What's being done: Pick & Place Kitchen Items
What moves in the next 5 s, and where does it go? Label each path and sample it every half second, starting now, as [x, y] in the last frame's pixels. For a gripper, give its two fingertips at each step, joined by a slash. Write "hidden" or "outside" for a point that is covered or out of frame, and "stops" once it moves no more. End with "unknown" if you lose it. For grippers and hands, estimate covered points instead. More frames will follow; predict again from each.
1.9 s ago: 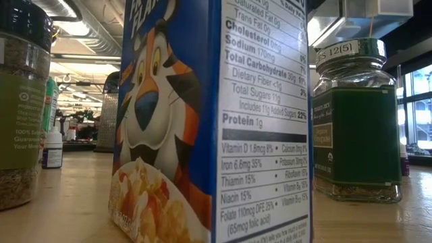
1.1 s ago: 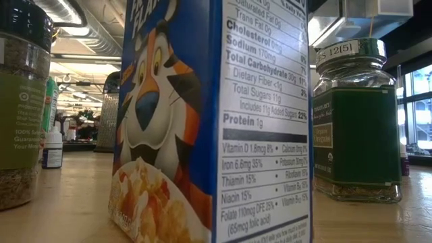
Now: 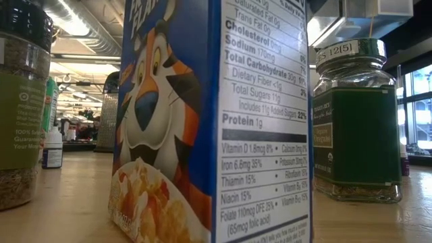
robot's left gripper: [29, 25]/[30, 6] [116, 46]/[114, 35] [172, 41]/[172, 37] [208, 60]/[208, 59] [222, 97]/[221, 98] [225, 109]/[225, 109] [228, 118]/[228, 118] [227, 127]/[227, 128] [226, 131]/[226, 131] [229, 132]/[230, 132] [232, 132]/[233, 131]
robot's right gripper: outside/[317, 4] outside outside outside outside outside outside outside stops

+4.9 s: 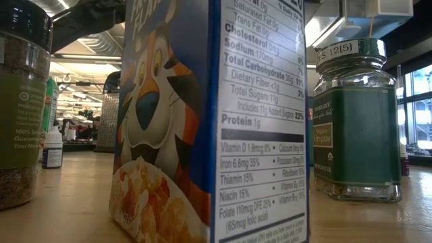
robot's left gripper: [231, 132]/[232, 131] [230, 130]/[230, 131] [226, 105]/[227, 105] [205, 73]/[207, 67] [176, 48]/[170, 38] [130, 44]/[113, 31] outside outside outside outside outside

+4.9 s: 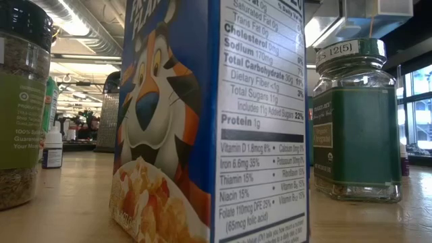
spice jar with black lid and olive label: [19, 105] [13, 91] [8, 77] [2, 49] hidden hidden hidden hidden hidden hidden hidden
robot's left gripper: outside outside [52, 36]/outside [15, 26]/outside [8, 29]/outside [1, 16]/outside outside [2, 48]/outside outside outside outside

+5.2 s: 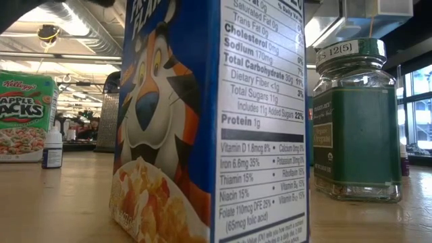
robot's left gripper: outside outside outside outside [202, 36]/[201, 32] [204, 82]/[207, 78] [200, 99]/[203, 95] [194, 110]/[196, 107] [195, 119]/[196, 114] [192, 110]/[193, 105] [184, 53]/[186, 44]

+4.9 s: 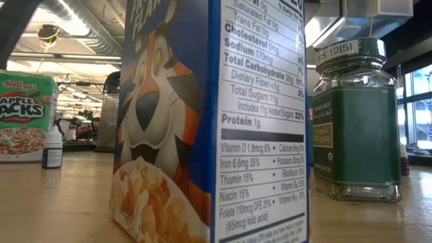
robot's left gripper: [187, 69]/[189, 62] outside outside outside outside outside outside outside outside [111, 6]/outside [135, 29]/[129, 20]
robot's right gripper: outside outside outside outside outside outside outside outside [323, 5]/[307, 23] [329, 16]/[306, 28] [273, 33]/[253, 35]

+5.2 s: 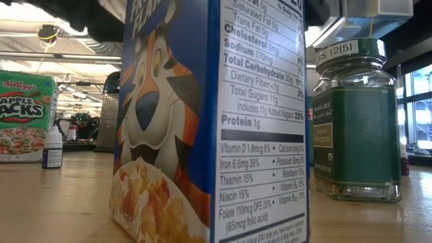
small red and purple box: hidden hidden hidden hidden hidden hidden hidden [297, 7] [305, 41] [304, 91] [304, 115]
robot's left gripper: [136, 41]/[130, 33] [136, 47]/[126, 38] [141, 32]/[132, 26] [142, 40]/[133, 33] [151, 44]/[146, 39] [159, 25]/[156, 24] [159, 45]/[153, 46] stops
robot's right gripper: [260, 53]/[239, 51] [224, 74]/[209, 62] [237, 75]/[215, 69] [236, 101]/[212, 93] [234, 111]/[212, 104] [228, 109]/[217, 105] [241, 57]/[232, 58] outside/[280, 0] [303, 21]/[299, 25] [299, 85]/[299, 87] [299, 94]/[299, 95]

